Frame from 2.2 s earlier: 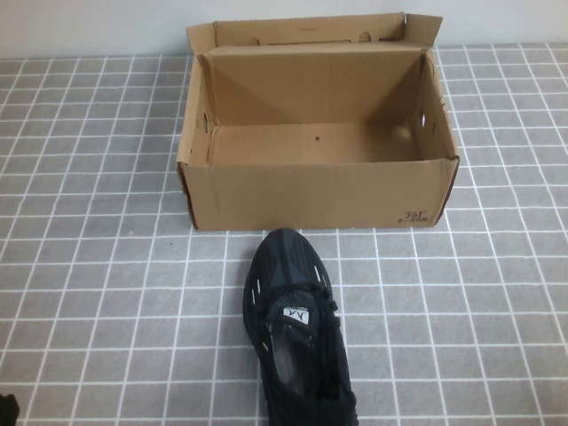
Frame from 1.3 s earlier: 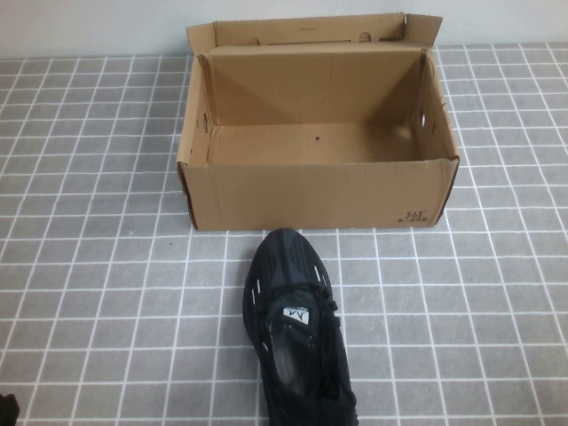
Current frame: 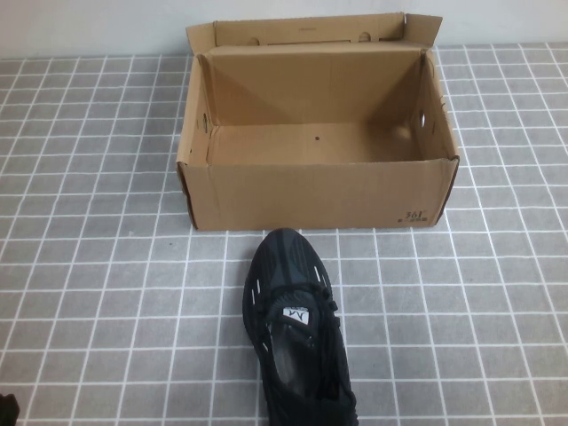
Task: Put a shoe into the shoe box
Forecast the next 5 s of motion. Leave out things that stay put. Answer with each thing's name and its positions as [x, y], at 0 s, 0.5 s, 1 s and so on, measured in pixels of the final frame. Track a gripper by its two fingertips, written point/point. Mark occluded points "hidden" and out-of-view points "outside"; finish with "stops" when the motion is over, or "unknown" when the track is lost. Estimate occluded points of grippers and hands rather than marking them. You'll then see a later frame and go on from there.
black sneaker: [300, 335] [300, 335] [300, 335] [300, 335] [300, 335] [301, 336] [302, 337] [302, 337] [302, 337] [309, 337] [339, 332]
robot's right gripper: outside [450, 282]/[450, 282] [324, 371]/[331, 350] [291, 348]/[301, 297] [295, 346]/[301, 298] [306, 320]/[314, 280] [301, 318]/[309, 283] [291, 313]/[298, 282] [293, 318]/[298, 293] [305, 311]/[305, 309] [334, 275]/[334, 274]

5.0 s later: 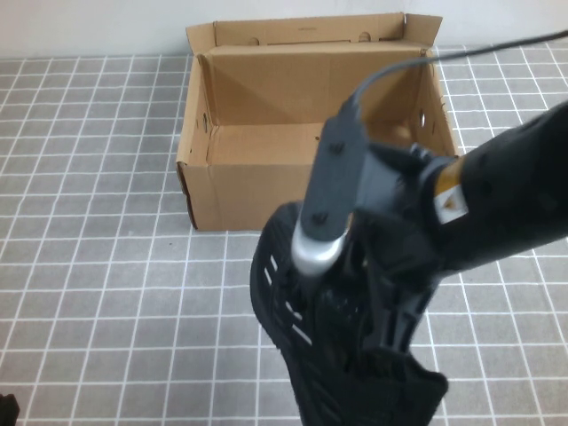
black sneaker: [339, 332] [344, 323] [327, 298] [289, 235] [263, 182] [281, 171] [299, 161] [304, 151] [299, 143] [304, 140] [304, 140]
robot's left gripper: [5, 408]/[5, 408] [5, 408]/[5, 408] outside outside [36, 208]/[36, 208] [209, 126]/[209, 126] [261, 85]/[307, 121] [214, 177]/[257, 204] [225, 149]/[265, 185] [242, 128]/[281, 161] [244, 127]/[294, 155]
robot's right gripper: [334, 275]/[334, 274] [334, 240]/[335, 239] [325, 200]/[325, 199] [297, 137]/[297, 136] [287, 86]/[287, 86] [323, 87]/[324, 87] [323, 86]/[324, 86] [327, 84]/[328, 84] [320, 72]/[321, 72] stops

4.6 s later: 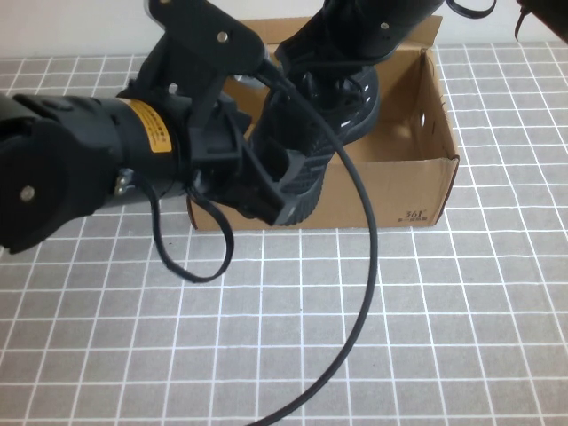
black sneaker: [304, 139] [304, 140] [306, 142] [308, 143] [310, 143] [314, 142] [317, 140] [317, 140] [307, 145] [301, 146] [307, 142]
robot's left gripper: [248, 129]/[289, 161] [248, 125]/[300, 151] [248, 110]/[284, 163] [265, 119]/[285, 175] [287, 102]/[308, 156] [304, 107]/[321, 159] [308, 132]/[316, 168] [296, 134]/[304, 169] [246, 125]/[296, 165] [266, 151]/[320, 182] [279, 148]/[328, 179]

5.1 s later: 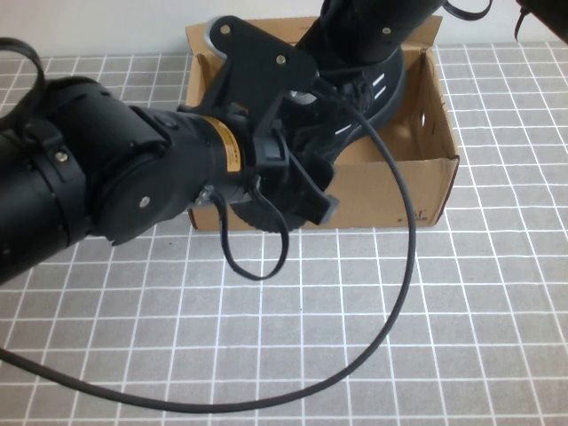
black sneaker: [311, 140] [301, 138] [301, 136] [287, 130] [243, 135] [247, 105] [266, 92] [285, 79] [304, 67] [306, 83] [308, 99]
robot's left gripper: [270, 145]/[318, 177] [246, 127]/[295, 160] [251, 134]/[275, 151] [256, 134]/[258, 136] [231, 124]/[233, 125] [231, 83]/[232, 85] [241, 74]/[243, 75] [249, 60]/[250, 62] [269, 44]/[269, 45] [285, 68]/[286, 70] [283, 76]/[283, 77]
robot's right gripper: [319, 78]/[320, 78] [319, 79]/[320, 78] [317, 82]/[318, 82] [308, 86]/[313, 83] [315, 73]/[338, 57] [413, 3]/[414, 3] [491, 137]/[491, 137] [501, 157]/[501, 157] [547, 124]/[548, 124] outside outside

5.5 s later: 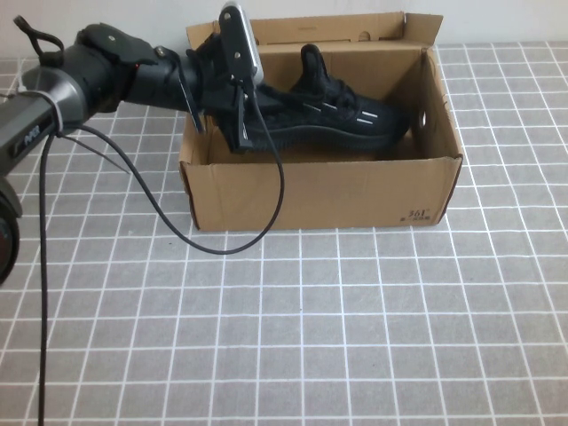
black sneaker: [311, 115] [307, 119] [303, 124] stops
robot's left gripper: [280, 101]/[281, 103] [269, 112]/[270, 113] [261, 80]/[266, 93] [256, 31]/[274, 53] [298, 36]/[302, 40] [285, 8]/[310, 16] [293, 48]/[322, 55] [282, 59]/[311, 66] [280, 84]/[308, 91] [293, 98]/[304, 100] [306, 84]/[306, 84]

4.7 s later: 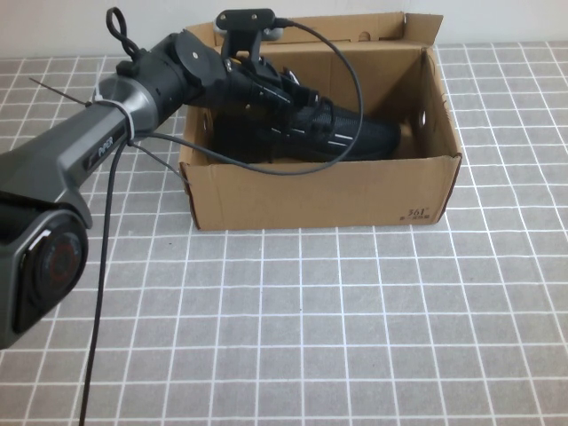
robot's left gripper: [301, 98]/[302, 98] [302, 73]/[302, 73] [306, 81]/[306, 81] [304, 92]/[329, 96] [299, 0]/[324, 8] outside outside outside [51, 362]/[51, 362] [74, 410]/[74, 410] [74, 411]/[74, 411]

